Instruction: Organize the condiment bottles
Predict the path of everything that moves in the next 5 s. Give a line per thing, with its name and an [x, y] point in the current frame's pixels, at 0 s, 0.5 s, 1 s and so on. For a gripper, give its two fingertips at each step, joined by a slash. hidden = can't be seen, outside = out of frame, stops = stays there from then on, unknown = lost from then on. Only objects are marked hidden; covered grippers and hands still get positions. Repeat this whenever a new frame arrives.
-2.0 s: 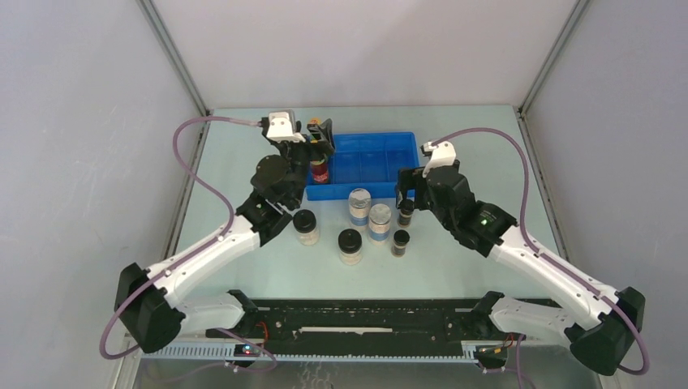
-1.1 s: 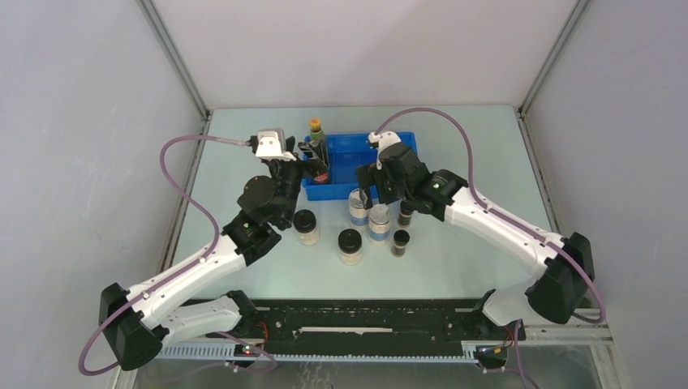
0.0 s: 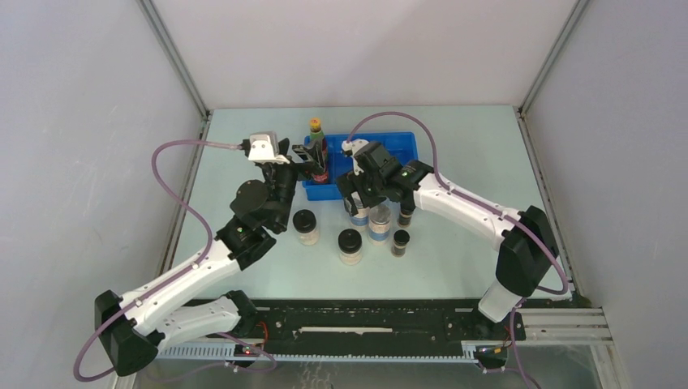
blue-label shaker with silver lid: [359, 207] [359, 207] [359, 207] [358, 202] [354, 194] [350, 178] [349, 164] [353, 146] [348, 142] stops
robot's left gripper: [289, 138]/[319, 137] [289, 139]/[319, 137] [289, 140]/[318, 139] [282, 141]/[311, 139] [279, 142]/[308, 140] [276, 142]/[305, 139] [272, 144]/[301, 141] [268, 145]/[297, 142] [274, 149]/[303, 145] [277, 150]/[305, 146] [280, 149]/[309, 145]
robot's right gripper: [347, 208]/[373, 194] [349, 210]/[371, 198] [352, 208]/[369, 198] [353, 204]/[371, 194] [346, 191]/[365, 181] [344, 178]/[363, 167] [342, 155]/[362, 145] [346, 139]/[366, 132] [342, 137]/[360, 130] [338, 132]/[355, 125] [343, 132]/[361, 126]

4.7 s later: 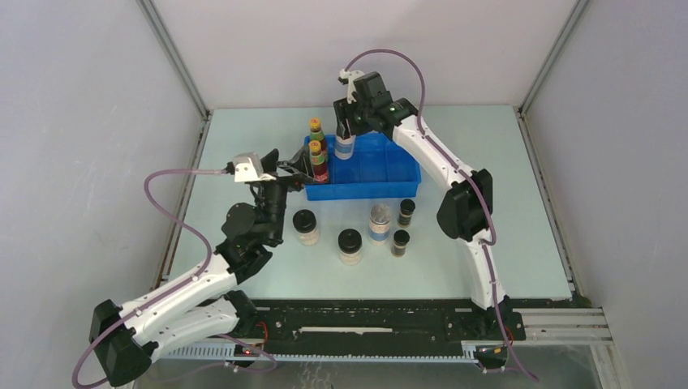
robot's left gripper: [277, 149]/[305, 145] [282, 151]/[310, 148] [283, 151]/[311, 147] [283, 151]/[312, 147] [283, 151]/[312, 147] [283, 152]/[312, 147] [279, 156]/[310, 153] [279, 163]/[311, 161] [284, 169]/[315, 167] stops
robot's right gripper: [340, 132]/[358, 125] [344, 136]/[361, 130] [343, 140]/[360, 133] [341, 140]/[358, 134] [338, 141]/[356, 134] [335, 142]/[354, 133] [338, 133]/[360, 124] [364, 151]/[390, 142] [375, 188]/[404, 178] [377, 203]/[407, 192] [379, 209]/[409, 197]

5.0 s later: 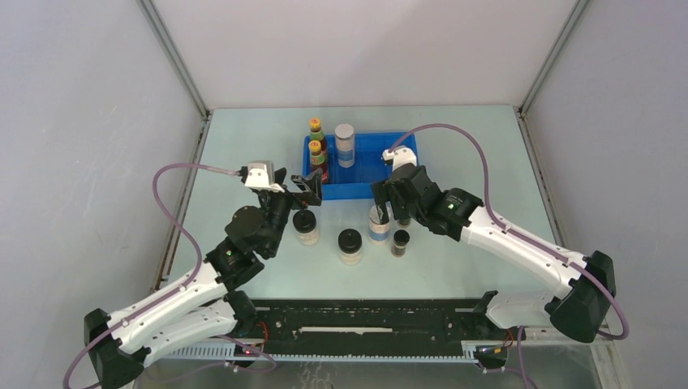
blue-label shaker with silver lid: [380, 222] [379, 222] [378, 222] [371, 217] [358, 206] [322, 215] stops
robot's left gripper: [286, 168]/[319, 168] [287, 169]/[320, 169] [289, 169]/[322, 170] [290, 169]/[323, 170] [290, 168]/[323, 170] [285, 167]/[318, 168] [276, 162]/[310, 156] [269, 177]/[298, 163] [279, 195]/[300, 177] [278, 209]/[293, 187] [276, 204]/[288, 181]
robot's right gripper: [379, 209]/[409, 197] [372, 214]/[401, 201] [367, 224]/[395, 210] [368, 226]/[396, 212] [376, 220]/[386, 215] [380, 218]/[380, 218] [374, 217]/[383, 212] [346, 200]/[362, 189] [332, 207]/[346, 195] [322, 206]/[334, 194] [314, 210]/[325, 198]

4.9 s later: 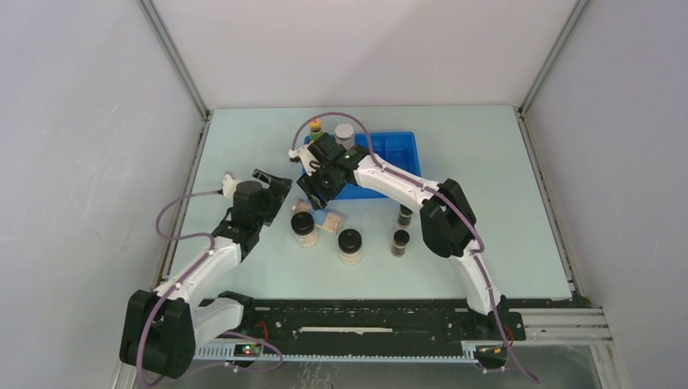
blue-label shaker with silver lid: [318, 215] [318, 215] [316, 217] [315, 218] [316, 218] [319, 218] [319, 208] [319, 191] [328, 174] [342, 162] [345, 158]
robot's left gripper: [276, 204]/[288, 181] [277, 202]/[287, 178] [275, 205]/[284, 181] [265, 209]/[269, 185] [263, 208]/[266, 184] [264, 212]/[268, 188] [265, 214]/[269, 190] [267, 209]/[275, 184] [271, 205]/[279, 182] stops
robot's right gripper: [315, 208]/[326, 196] [309, 217]/[321, 204] [310, 224]/[321, 209] [311, 223]/[318, 214] [314, 218]/[315, 217] [317, 219]/[319, 217] [318, 209]/[320, 206] [318, 193]/[321, 190] [332, 163]/[335, 161] [343, 150]/[345, 148] [345, 157]/[348, 155]

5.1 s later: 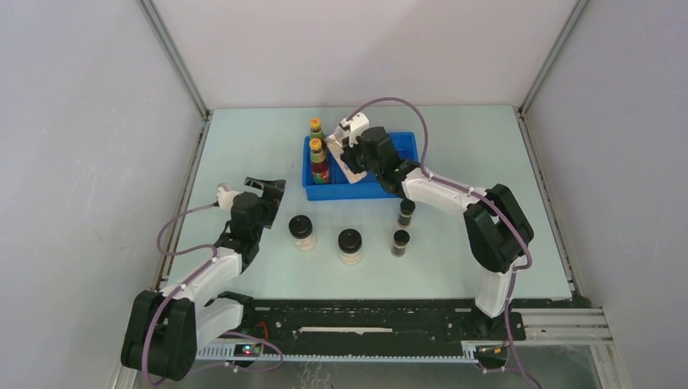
robot's right gripper: [345, 156]/[347, 154] [343, 155]/[346, 153] [340, 144]/[343, 143] [339, 148]/[342, 146] [340, 150]/[344, 149] [341, 154]/[345, 153] [333, 162]/[348, 157] [333, 165]/[352, 159] [333, 154]/[354, 149] [337, 134]/[358, 125] [329, 160]/[346, 148]

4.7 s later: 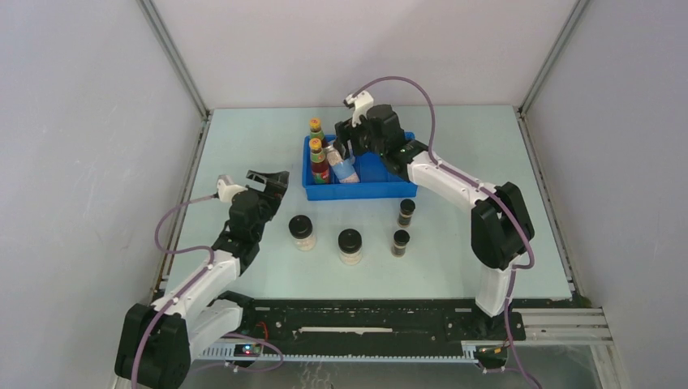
robot's right gripper: [334, 145]/[353, 134] [328, 166]/[344, 154] [331, 167]/[347, 157] [329, 156]/[345, 146] [329, 155]/[345, 145] [328, 155]/[343, 146] [329, 155]/[341, 147] [329, 155]/[342, 147] [334, 158]/[346, 150] [340, 164]/[353, 156] [343, 171]/[357, 163]

